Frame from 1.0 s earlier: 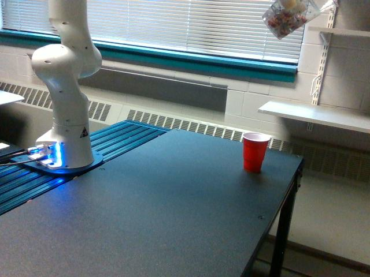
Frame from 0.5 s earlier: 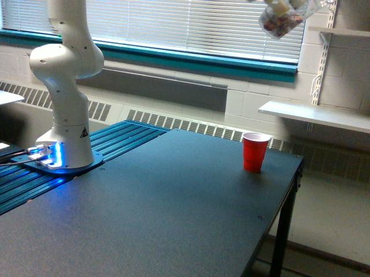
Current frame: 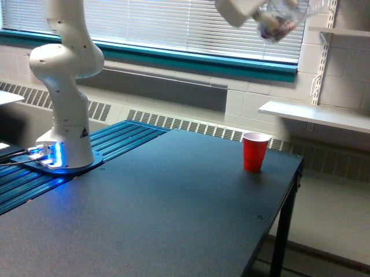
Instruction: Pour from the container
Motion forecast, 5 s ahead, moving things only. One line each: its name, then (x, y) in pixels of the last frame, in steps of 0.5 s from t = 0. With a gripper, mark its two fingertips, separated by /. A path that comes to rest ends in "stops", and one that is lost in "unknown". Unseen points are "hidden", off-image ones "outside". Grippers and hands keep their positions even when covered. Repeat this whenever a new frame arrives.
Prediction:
clear plastic cup: (288, 14) (290, 42) (280, 60) (272, 77) (264, 87) (258, 93) (256, 100) (251, 106) (248, 111) stops
small colourful beads: (277, 27) (279, 53) (269, 68) (262, 83) (254, 91) (250, 95) (248, 100) (244, 106) (245, 114) (249, 125) hidden
gripper: (286, 16)/(288, 14) (288, 48)/(289, 46) (278, 65)/(279, 63) (268, 83)/(269, 81) (257, 89)/(258, 87) (252, 94)/(253, 92) (247, 100)/(249, 98) (243, 103)/(245, 101) (241, 109)/(242, 108) stops

